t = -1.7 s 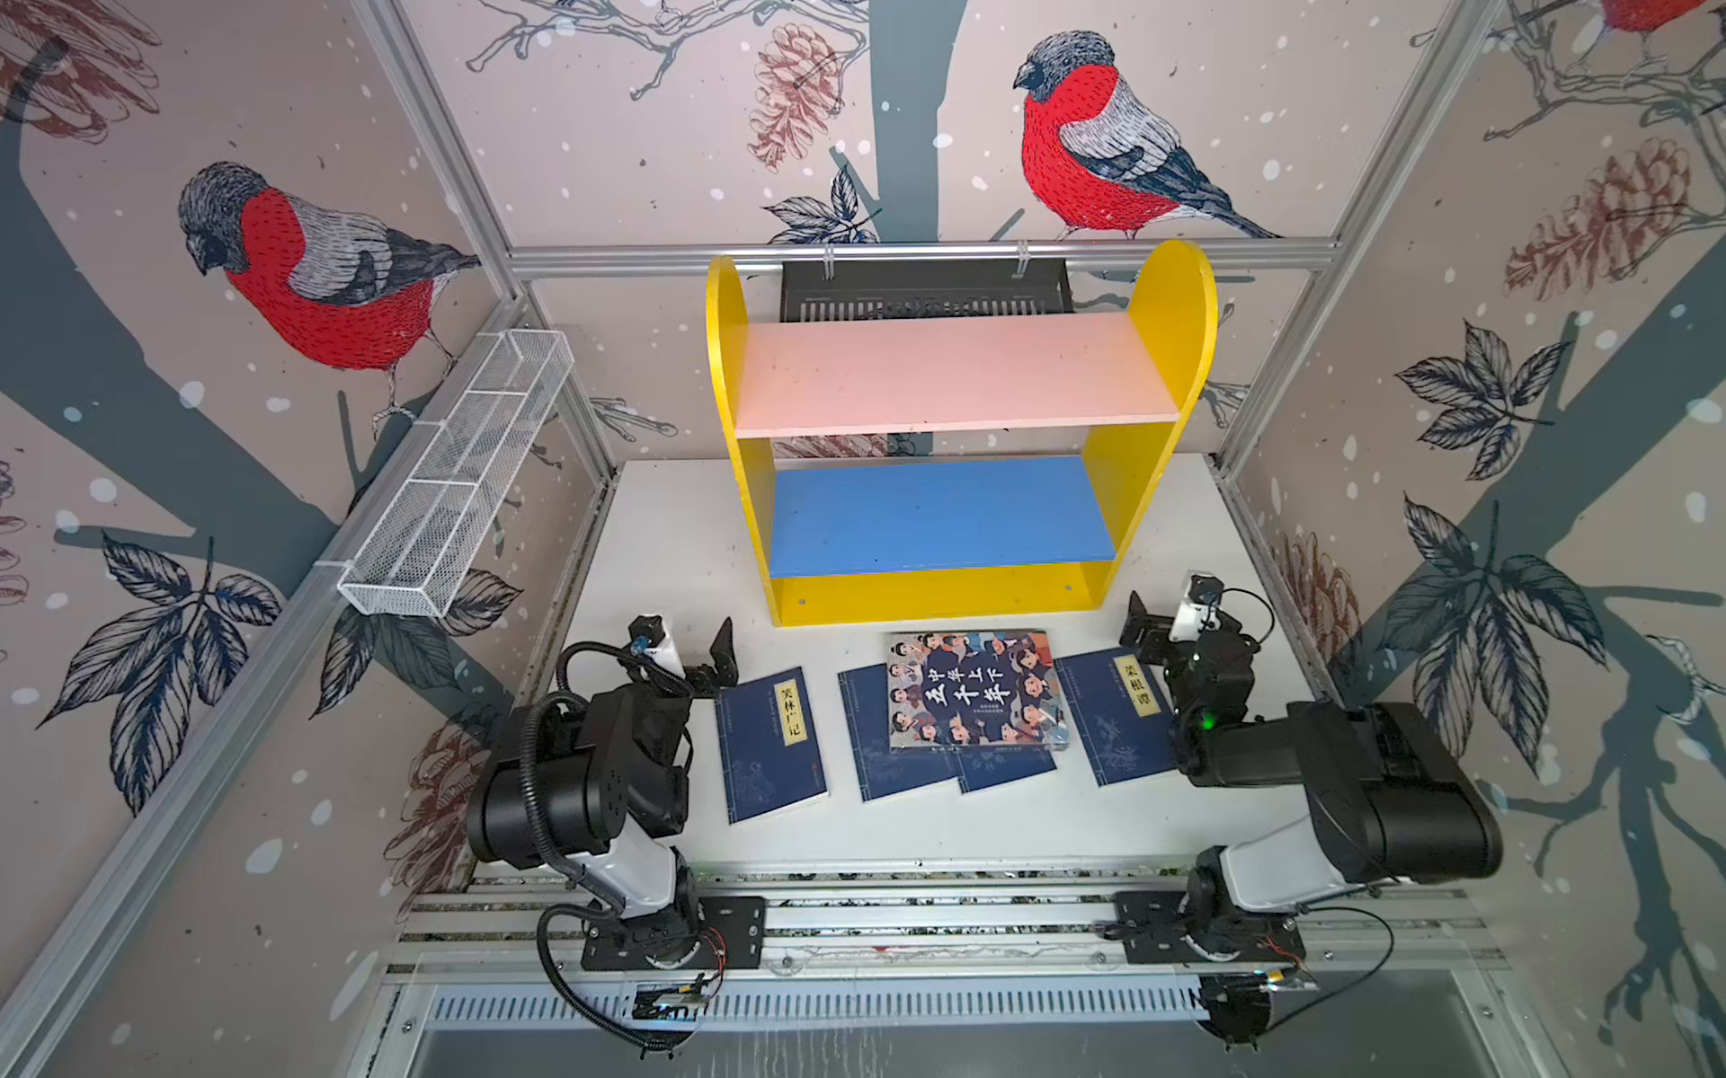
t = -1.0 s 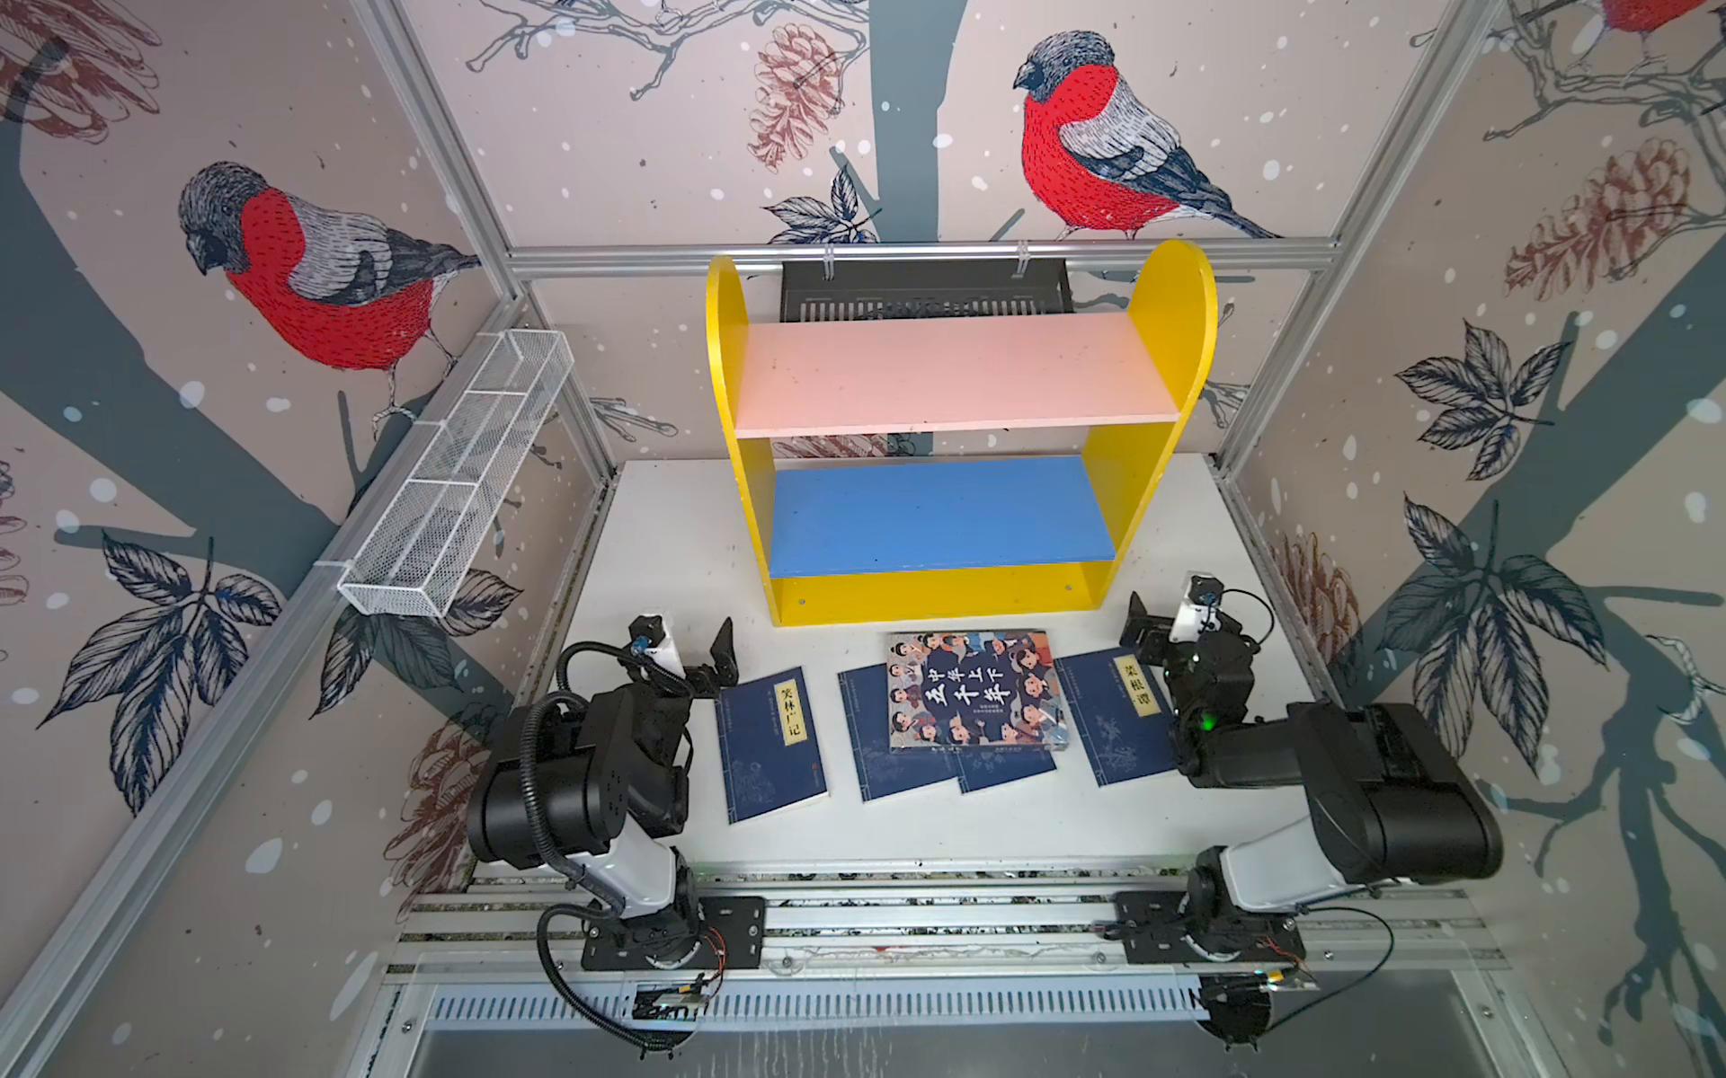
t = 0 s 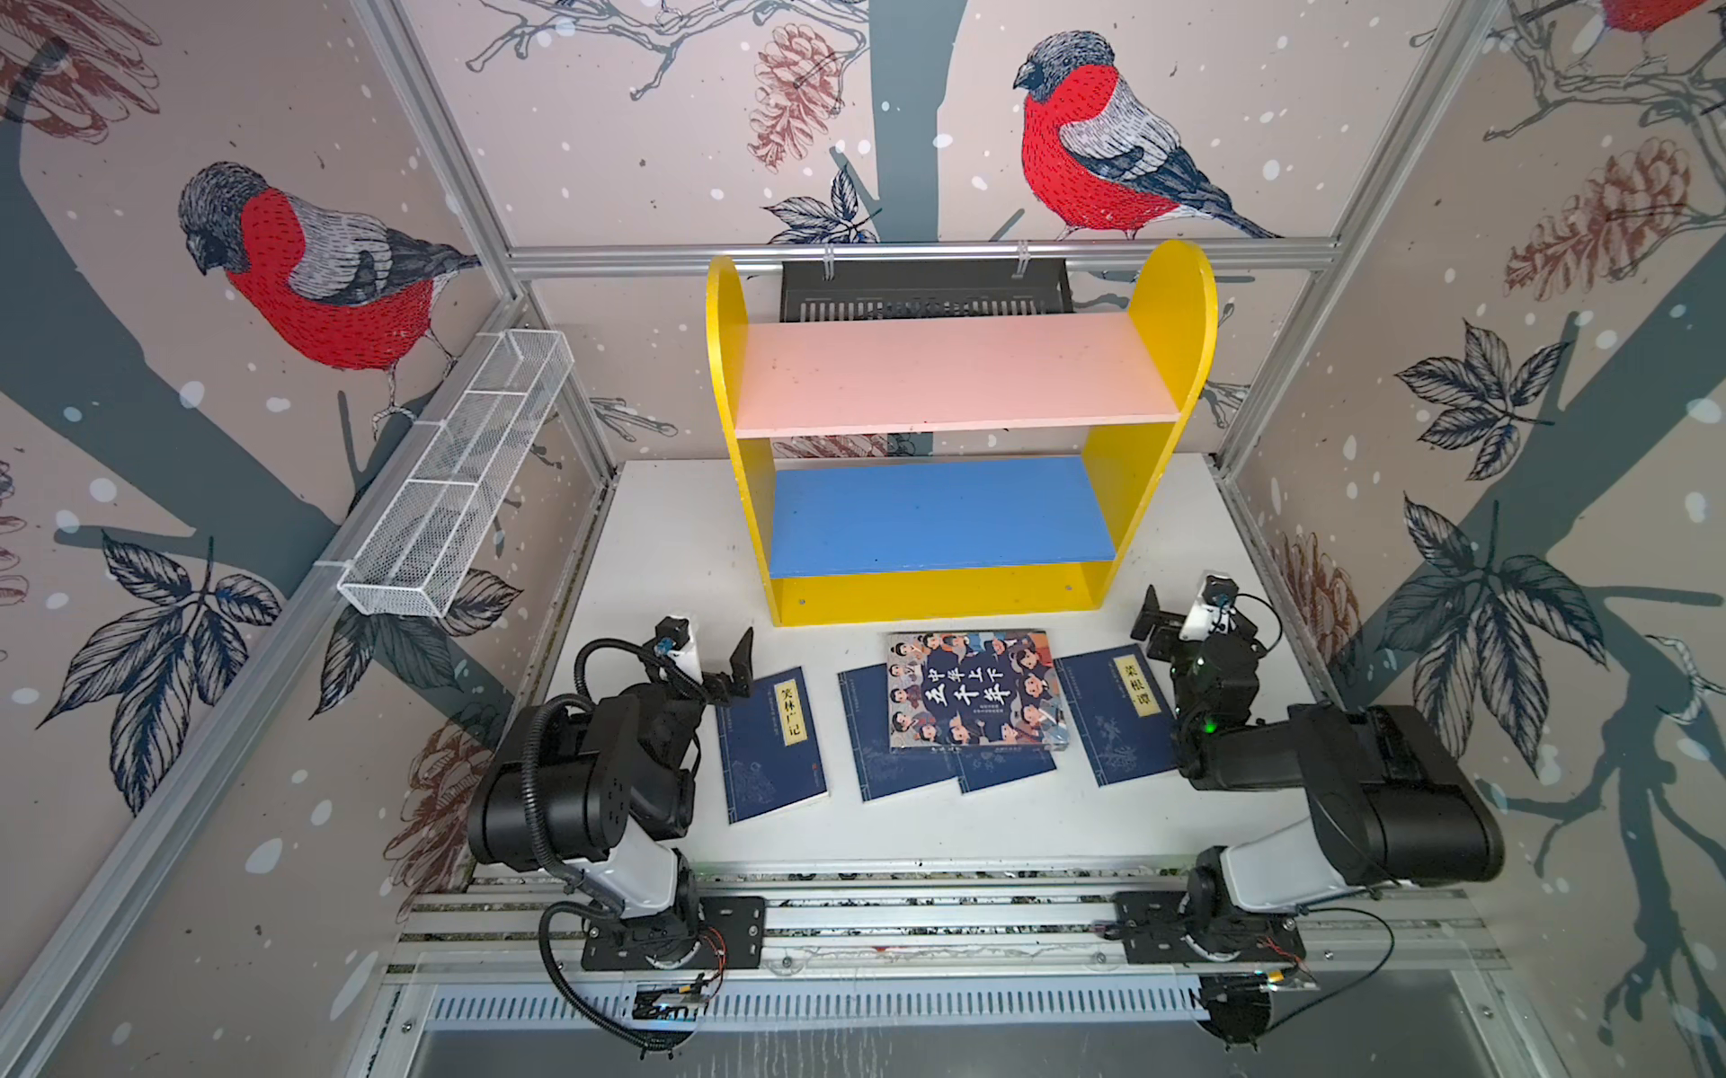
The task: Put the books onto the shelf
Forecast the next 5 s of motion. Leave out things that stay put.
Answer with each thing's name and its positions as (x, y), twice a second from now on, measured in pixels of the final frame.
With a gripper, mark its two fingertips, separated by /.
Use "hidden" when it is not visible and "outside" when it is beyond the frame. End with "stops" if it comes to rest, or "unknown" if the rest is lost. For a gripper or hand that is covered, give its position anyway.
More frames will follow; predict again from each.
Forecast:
robot's left gripper: (688, 620)/(750, 630) (680, 552)/(747, 568) (729, 555)/(784, 570) (824, 641)/(867, 639) (864, 677)/(904, 677) (877, 697)/(908, 694) (896, 703)/(922, 697) stops
robot's right gripper: (1149, 590)/(1219, 603) (1171, 541)/(1243, 566) (1128, 605)/(1183, 633) (1057, 642)/(1102, 660) (1032, 673)/(1069, 685) (1025, 691)/(1054, 702) (1022, 688)/(1048, 698) (1026, 688)/(1048, 698) (1030, 689)/(1050, 699) (1026, 687)/(1041, 696) (1022, 682)/(1034, 691)

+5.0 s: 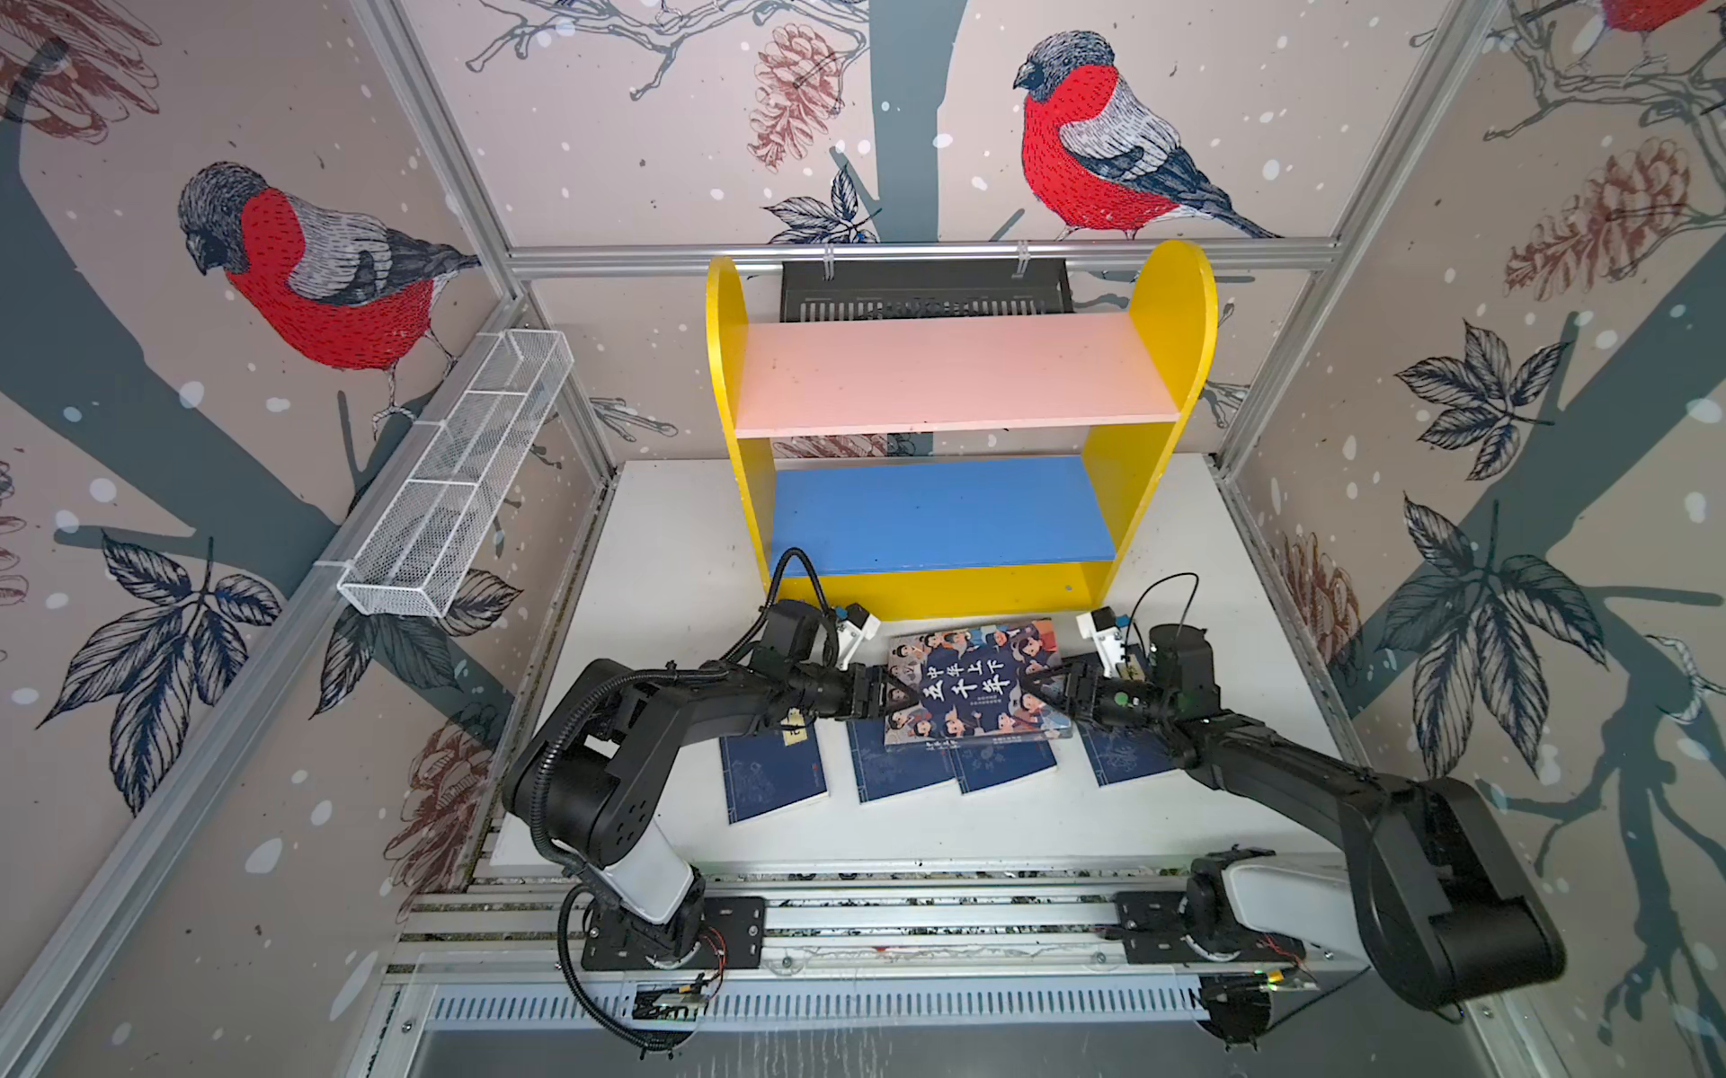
thick book with colorful illustrated cover: (974, 682) (976, 671) (979, 660) (980, 620) (961, 603) (936, 598) (922, 590) (917, 575) (912, 558) (912, 511) (910, 427)
robot's left gripper: (893, 702)/(919, 700) (892, 703)/(922, 705) (864, 653)/(897, 665) (827, 614)/(854, 630) (857, 618)/(865, 628) (865, 590)/(864, 593) (860, 567)/(859, 569) (853, 553)/(852, 556) (853, 531)/(851, 532) (813, 507)/(813, 518) (763, 472)/(771, 482)
robot's right gripper: (1022, 682)/(1034, 691) (1019, 684)/(1024, 689) (1026, 663)/(1030, 667) (1036, 625)/(1038, 627) (1030, 598)/(1029, 599) (1000, 598)/(999, 597) (986, 579)/(982, 576) (995, 579)/(990, 573) (988, 563)/(985, 560) (993, 514)/(989, 513) (992, 410)/(987, 415)

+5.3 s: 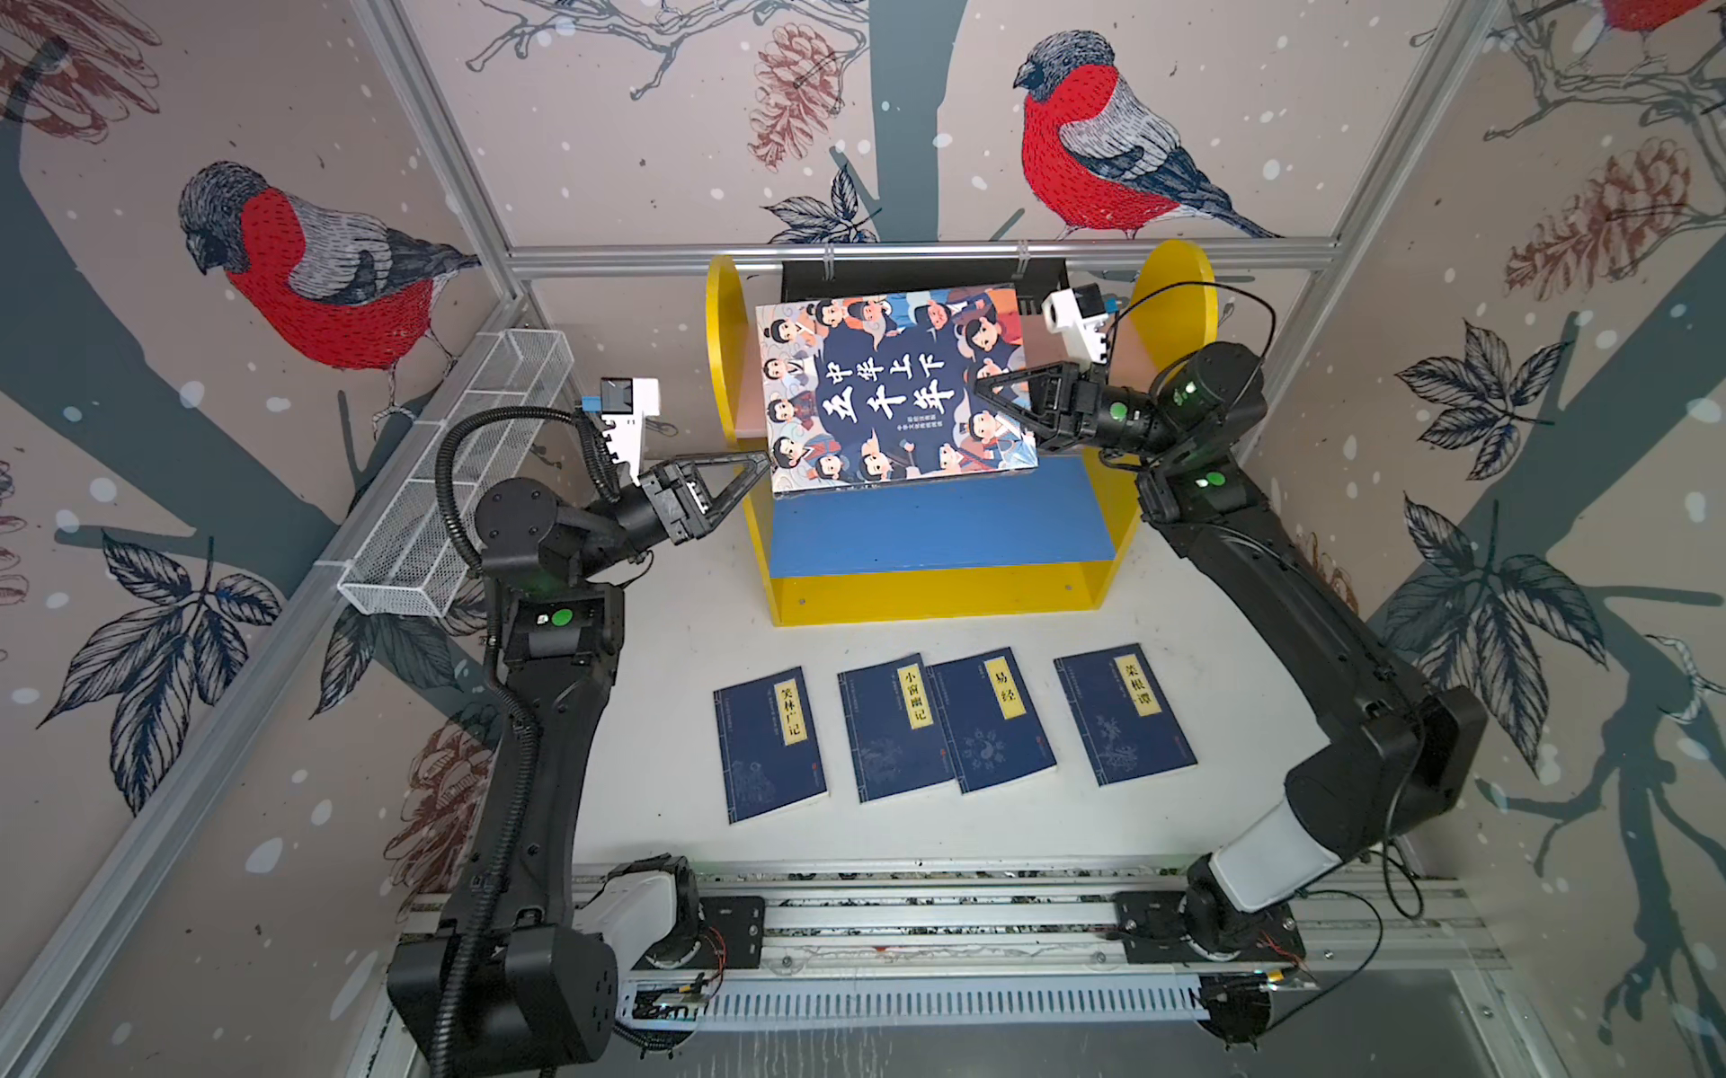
thick book with colorful illustrated cover: (895, 388) (878, 388) (882, 369) stops
robot's left gripper: (759, 455)/(765, 457) (798, 451)/(792, 449) (801, 425)/(798, 421) (800, 419)/(797, 413) (803, 422)/(801, 416) (761, 415)/(763, 404) (735, 410)/(750, 408) (730, 403)/(748, 405) (731, 412)/(750, 416) stops
robot's right gripper: (979, 384)/(974, 390) (958, 380)/(952, 388) (959, 373)/(947, 388) (974, 399)/(965, 411) (967, 410)/(962, 417) (966, 391)/(963, 401) (954, 379)/(954, 393) (925, 372)/(926, 385) (924, 346)/(932, 386) (929, 349)/(950, 386) (913, 360)/(951, 380)

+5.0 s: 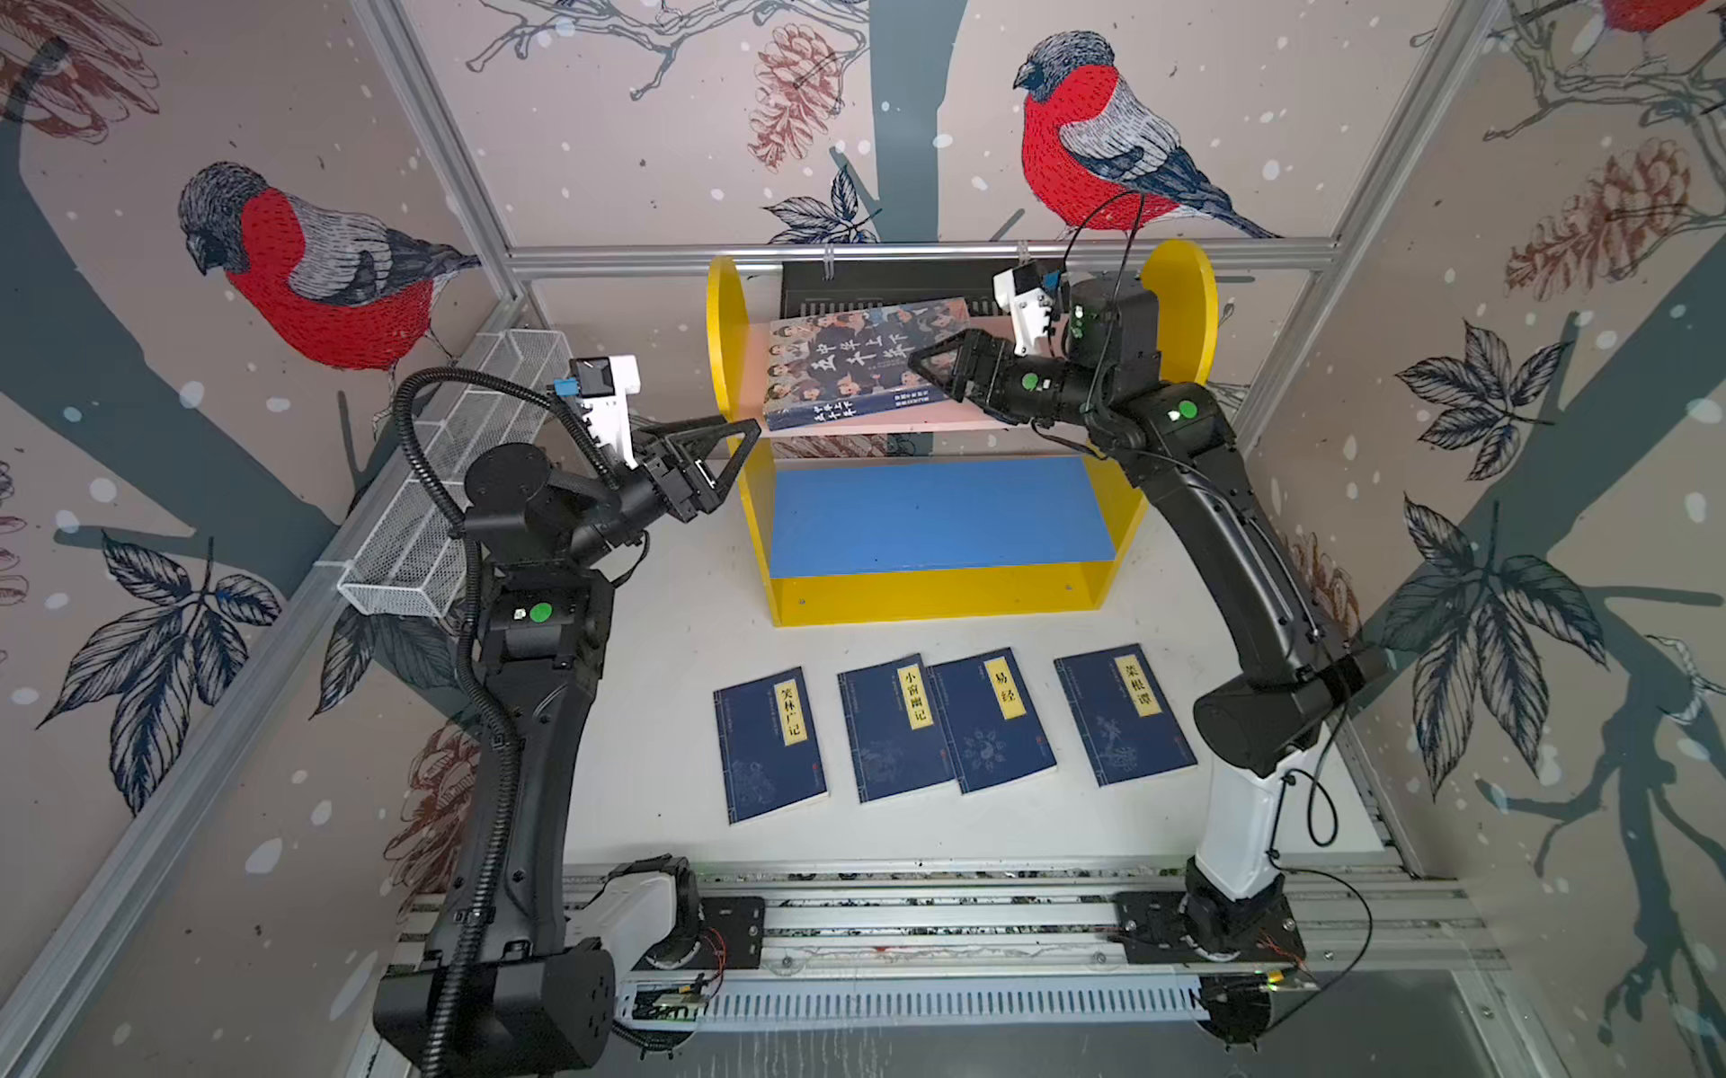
robot's left gripper: (725, 419)/(755, 425) (725, 419)/(757, 422) (715, 417)/(754, 423) (689, 404)/(741, 418) (677, 390)/(733, 403) (679, 390)/(733, 400) (682, 390)/(736, 401) (682, 390)/(735, 400) (678, 396)/(735, 407) (706, 543)/(754, 542) (720, 646)/(759, 626)
robot's right gripper: (913, 360)/(952, 379) (923, 355)/(970, 369) (926, 367)/(979, 374) (910, 375)/(961, 377) (936, 350)/(989, 355) (922, 338)/(968, 343) (905, 341)/(947, 345) (897, 342)/(937, 346) (905, 343)/(947, 351) (1004, 355)/(1054, 351) (968, 692)/(1007, 663)

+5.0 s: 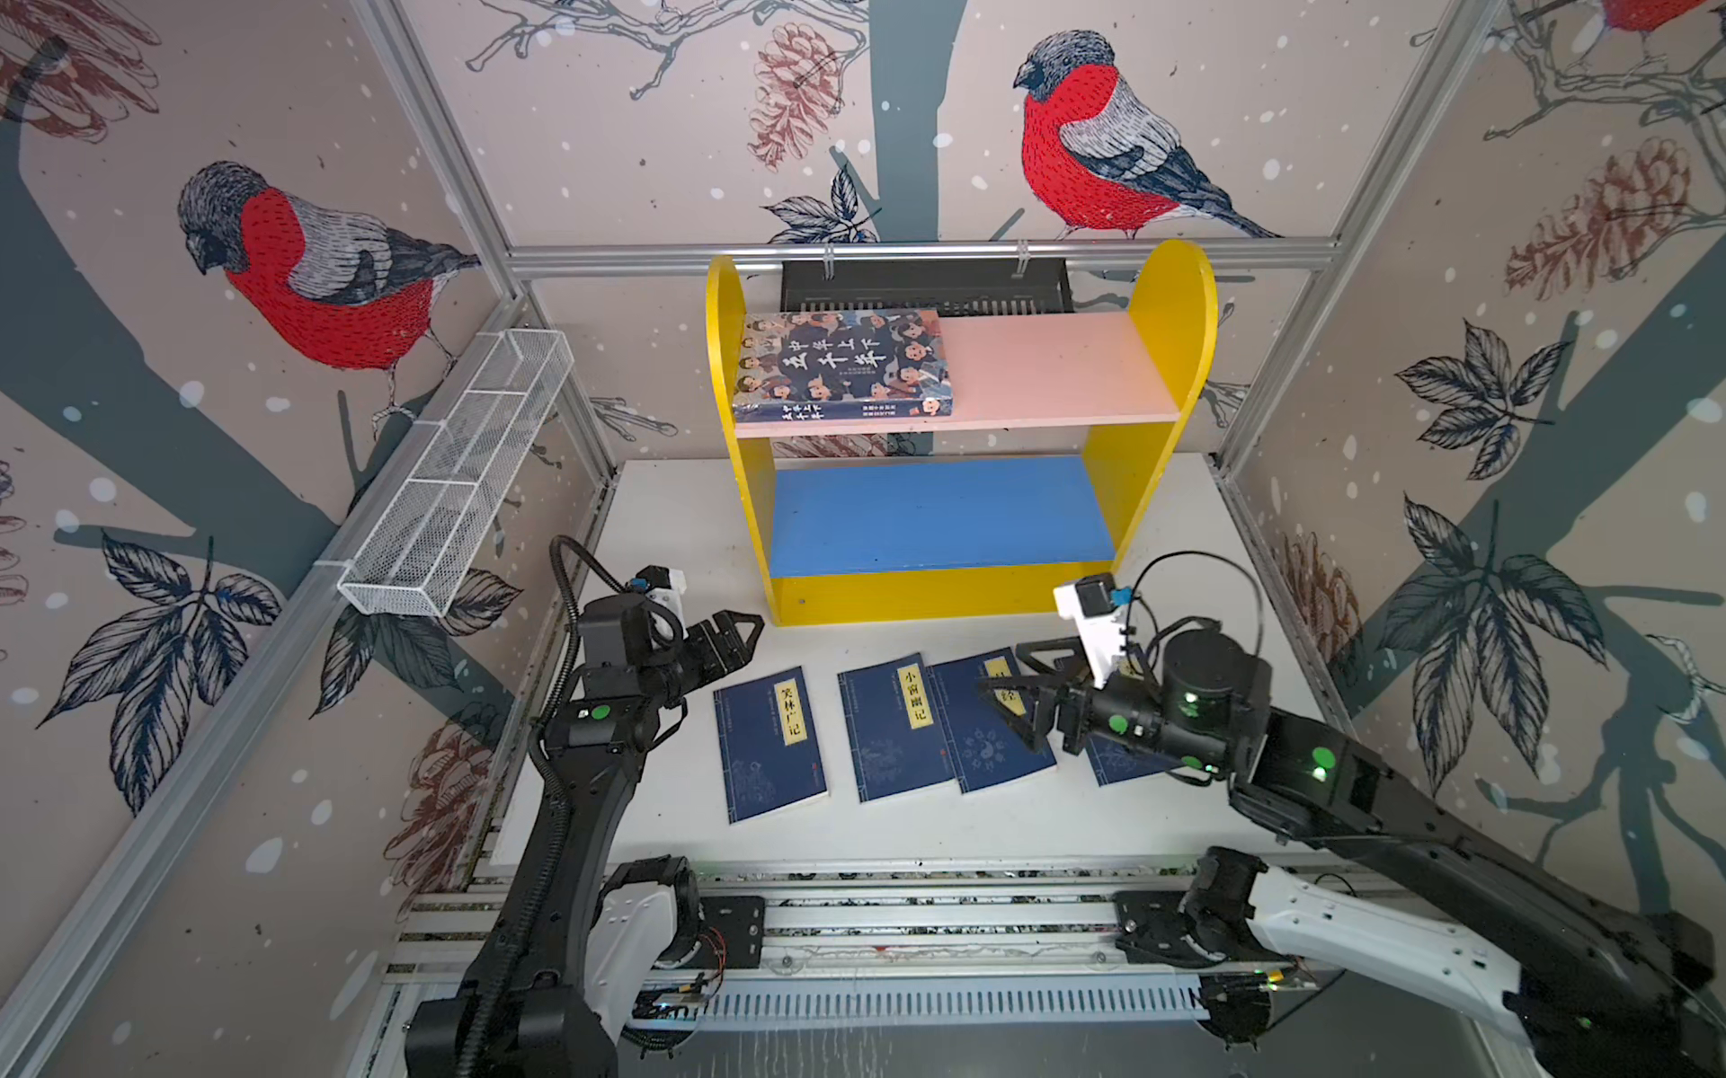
robot's left gripper: (722, 641)/(761, 622) (708, 709)/(743, 680) (707, 726)/(741, 699) (738, 720)/(767, 701) (743, 716)/(770, 700) (743, 710)/(765, 696) (774, 695)/(789, 686) (703, 702)/(732, 682) (694, 721)/(725, 700) (740, 712)/(766, 697) (745, 712)/(769, 698)
robot's right gripper: (975, 683)/(1014, 652) (901, 725)/(942, 710) (838, 731)/(874, 725) (818, 722)/(851, 721) (808, 719)/(834, 719) (811, 712)/(832, 713) stops

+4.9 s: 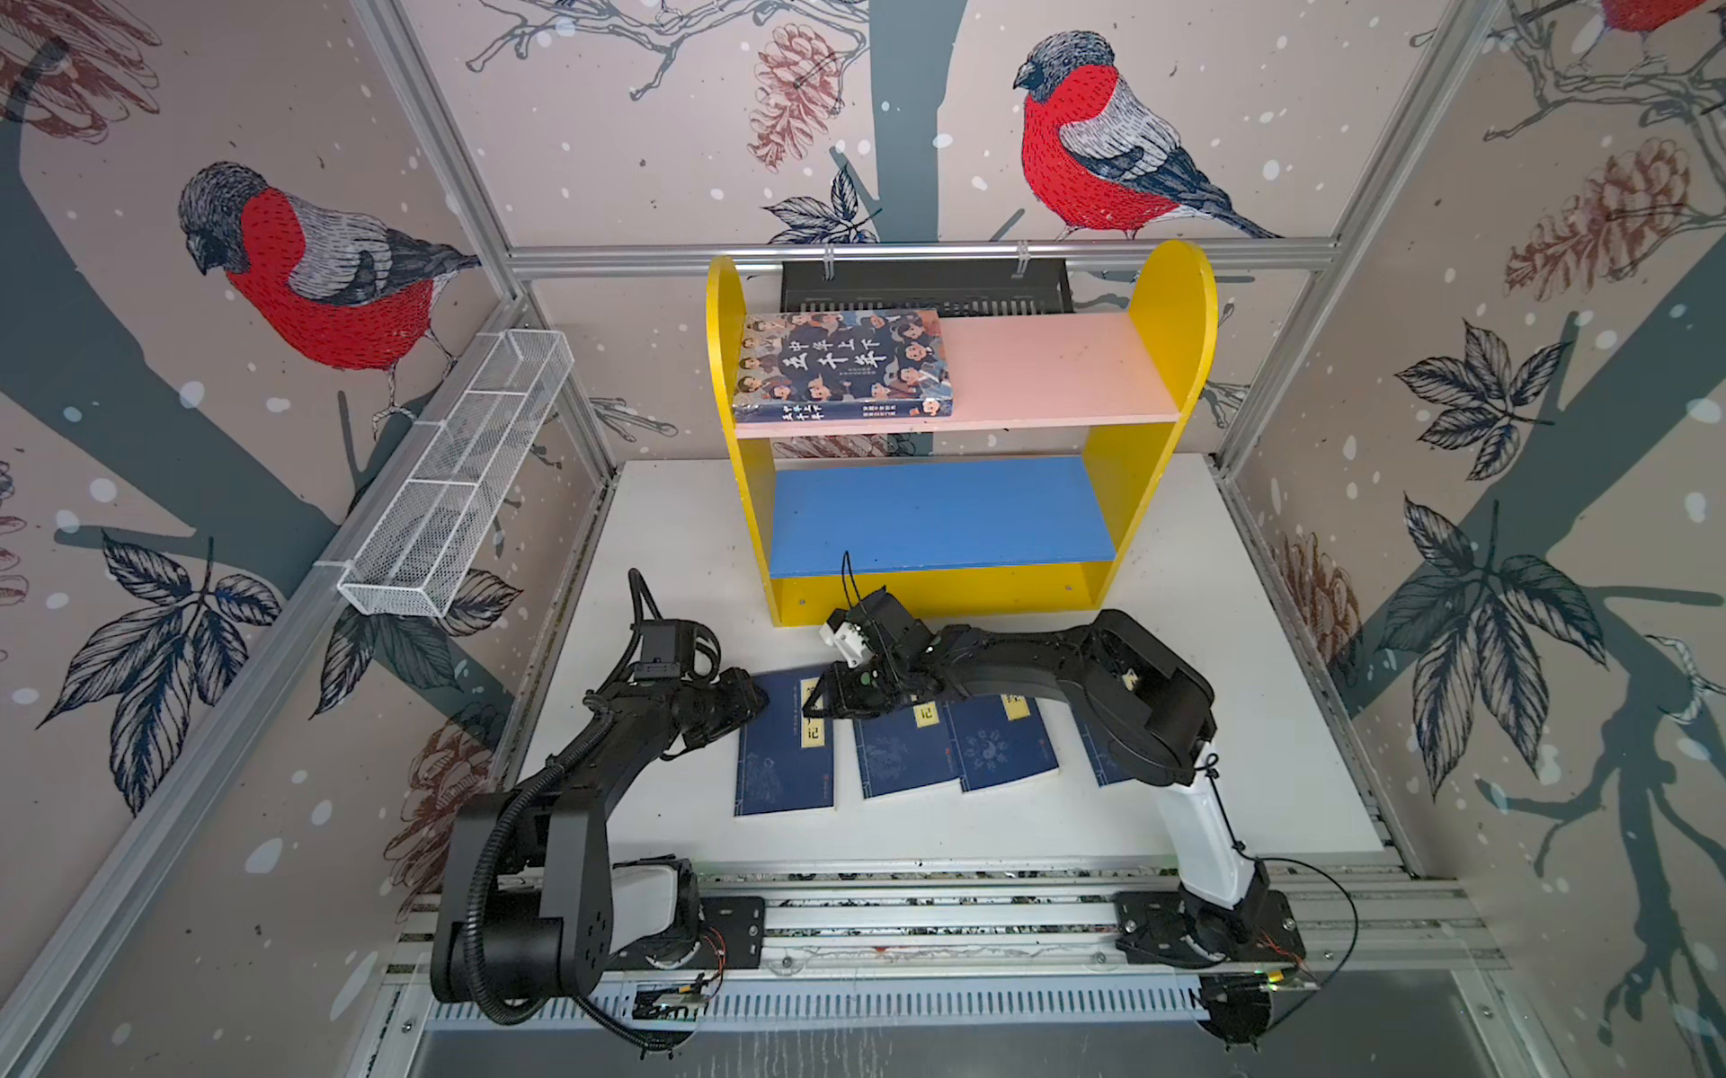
thin blue book with yellow label: (785, 738) (793, 740) (806, 718) (824, 680) (835, 658) (831, 665) (833, 645) (824, 589) (820, 567) stops
robot's left gripper: (745, 713)/(770, 699) (741, 701)/(769, 685) (714, 607)/(744, 599) (727, 599)/(761, 600) (758, 607)/(783, 615) (799, 617)/(804, 620) (811, 608)/(813, 608) (790, 555)/(791, 553) (777, 541)/(778, 539) (779, 547)/(779, 545) (775, 567)/(777, 562)
robot's right gripper: (804, 713)/(821, 713) (814, 712)/(817, 712) (813, 684)/(816, 684) (835, 646)/(836, 646) (862, 621)/(863, 621) (858, 624)/(858, 623) (899, 601)/(908, 602) (919, 637)/(927, 638) (882, 634)/(886, 641) (856, 616)/(853, 626) (855, 613)/(854, 614)

